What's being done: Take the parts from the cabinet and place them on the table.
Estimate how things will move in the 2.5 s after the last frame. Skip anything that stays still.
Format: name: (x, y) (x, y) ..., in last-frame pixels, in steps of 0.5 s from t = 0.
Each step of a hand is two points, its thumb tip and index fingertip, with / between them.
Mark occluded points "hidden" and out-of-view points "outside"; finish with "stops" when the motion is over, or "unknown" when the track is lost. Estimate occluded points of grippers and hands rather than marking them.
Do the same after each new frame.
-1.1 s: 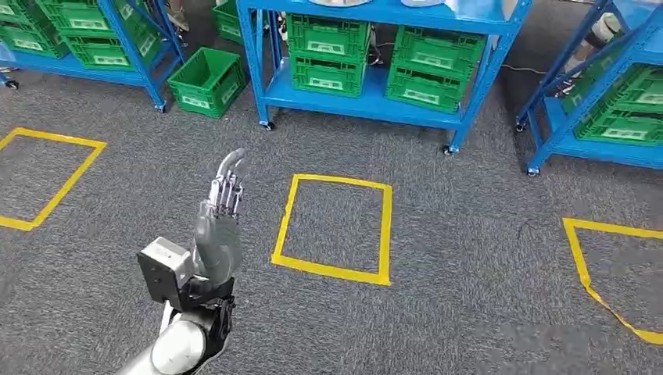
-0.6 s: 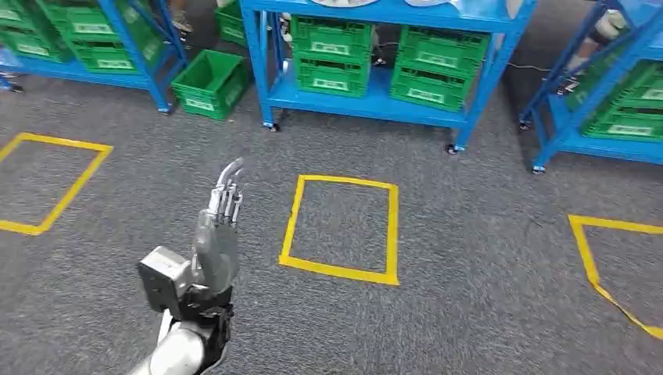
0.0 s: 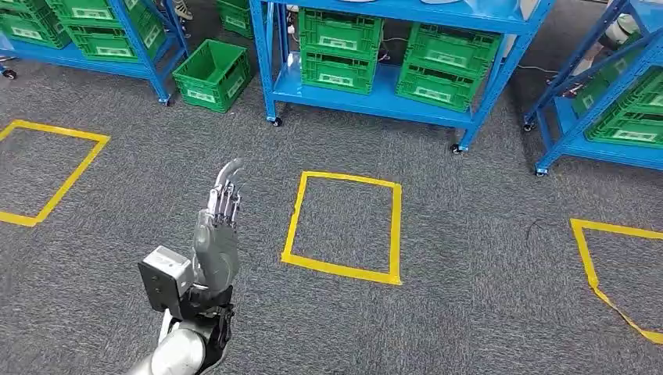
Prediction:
left robot hand: (241, 168)/(240, 161) (240, 180)/(240, 172) (228, 218)/(224, 211) (154, 276)/(124, 278) (163, 330)/(136, 348) (203, 356)/(180, 373)

